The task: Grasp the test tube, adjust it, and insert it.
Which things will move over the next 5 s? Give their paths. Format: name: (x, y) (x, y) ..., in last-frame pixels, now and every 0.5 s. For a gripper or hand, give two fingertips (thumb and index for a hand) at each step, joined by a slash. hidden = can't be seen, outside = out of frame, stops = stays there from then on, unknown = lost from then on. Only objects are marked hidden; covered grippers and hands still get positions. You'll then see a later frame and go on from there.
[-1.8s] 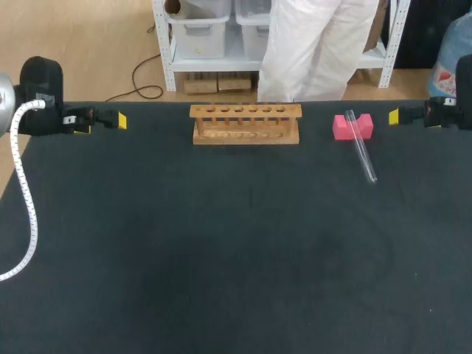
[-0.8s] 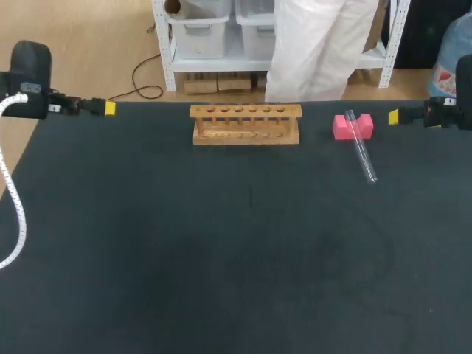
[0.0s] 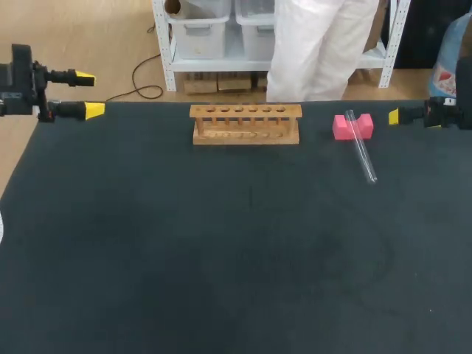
robot's left gripper: (95, 82)/(103, 107) (124, 85)/(127, 108) (133, 87)/(133, 109) stops
robot's right gripper: (392, 119)/(425, 122) (392, 119)/(425, 122) (392, 119)/(425, 122) (392, 123)/(425, 125) (386, 115)/(422, 110) (368, 114)/(407, 108) (357, 124)/(396, 117) (356, 123)/(397, 116) (354, 124)/(396, 116) (345, 137)/(386, 128) (342, 146)/(381, 138)

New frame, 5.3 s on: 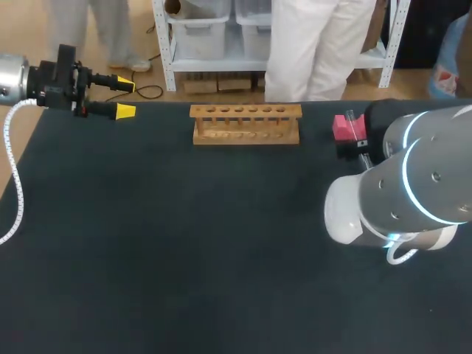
clear glass test tube: (361, 147) (361, 147) (361, 147) (360, 147) (359, 146) (360, 141) (346, 133) (322, 125) (298, 117) (281, 113) (269, 113)
robot's right gripper: (342, 150)/(379, 142) (341, 152)/(378, 146) (348, 154)/(369, 150) (352, 153)/(367, 151) (356, 153)/(364, 151) (356, 149)/(365, 149) (353, 135)/(363, 134) (334, 124)/(344, 123) (302, 120)/(312, 118) (275, 119)/(284, 119) (266, 123)/(275, 122)

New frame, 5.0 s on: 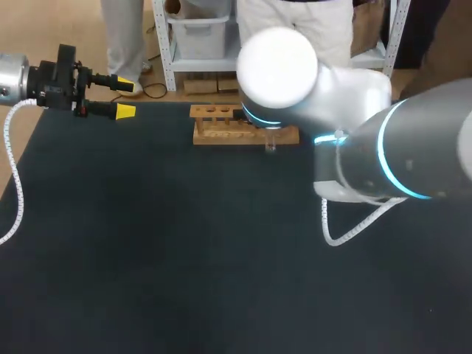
clear glass test tube: (269, 113) (269, 116) (268, 124) (268, 126) (268, 129) (270, 125) (273, 117) (278, 112) (281, 111) stops
hand on the left: outside outside outside outside outside outside (375, 50)/(360, 71) (367, 94)/(343, 109) (359, 122)/(329, 136) outside outside
hand on the right: outside outside outside outside outside (350, 1)/(357, 4) (380, 1)/(387, 6) (405, 6)/(409, 13) (406, 6)/(409, 14) (393, 2)/(399, 9) outside
robot's right gripper: (266, 123)/(275, 122) (266, 125)/(275, 125) (265, 129)/(274, 129) (265, 131)/(274, 131) (264, 133)/(273, 133) (265, 131)/(274, 131) (271, 122)/(280, 121) (275, 114)/(285, 113) stops

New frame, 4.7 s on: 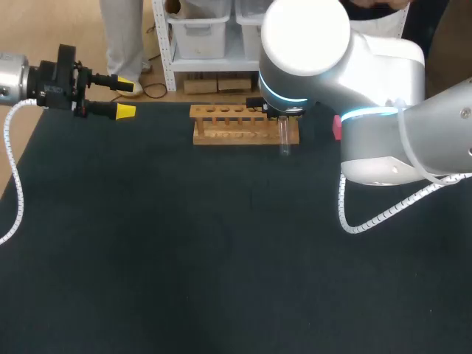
clear glass test tube: (282, 111) (281, 109) (281, 107) (280, 103) (278, 103) (275, 105) (271, 107) (268, 109) (268, 114) (268, 121) (268, 123)
robot's right gripper: (278, 115)/(288, 114) (278, 115)/(288, 114) (279, 115)/(288, 114) (278, 115)/(288, 114) (278, 115)/(288, 114) (274, 120)/(283, 119) (270, 122)/(279, 121) (267, 125)/(276, 124) (267, 127)/(276, 126) (265, 130)/(274, 129) (265, 132)/(274, 131)

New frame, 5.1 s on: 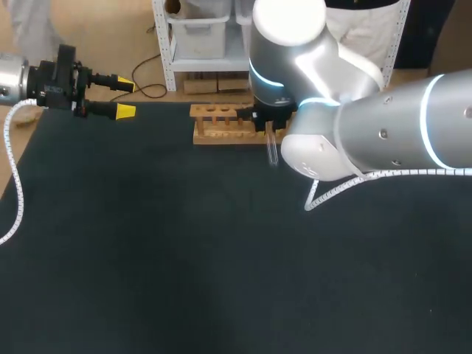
clear glass test tube: (268, 124) (273, 115) (278, 105) (280, 104) (282, 105) (282, 102) (282, 100) (281, 103) (271, 110) (269, 110) (267, 110)
robot's right gripper: (265, 132)/(274, 131) (272, 124)/(281, 124) (275, 115)/(285, 114) (277, 114)/(287, 113) (278, 115)/(289, 114) (278, 115)/(289, 115) (278, 115)/(288, 114) (278, 117)/(288, 117) (270, 125)/(279, 125) (266, 128)/(275, 127) (265, 128)/(274, 127)

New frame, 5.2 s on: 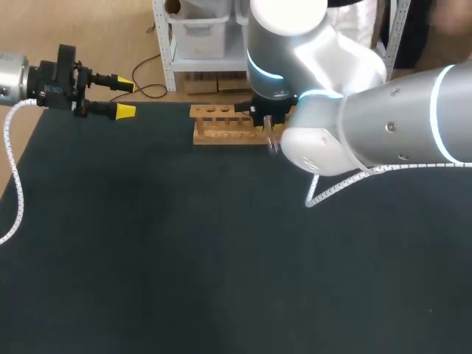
clear glass test tube: (266, 110) (266, 113) (266, 119) (266, 122) (267, 115) (269, 102) (270, 89) (272, 85) (272, 85) (272, 83) (271, 72)
robot's right gripper: (264, 127)/(273, 126) (263, 128)/(272, 127) (263, 132)/(271, 131) (262, 133)/(271, 132) (263, 127)/(272, 127) (264, 115)/(274, 114) (264, 102)/(274, 102) (266, 98)/(276, 97) (267, 98)/(277, 97) (268, 94)/(278, 93) (263, 77)/(273, 78)

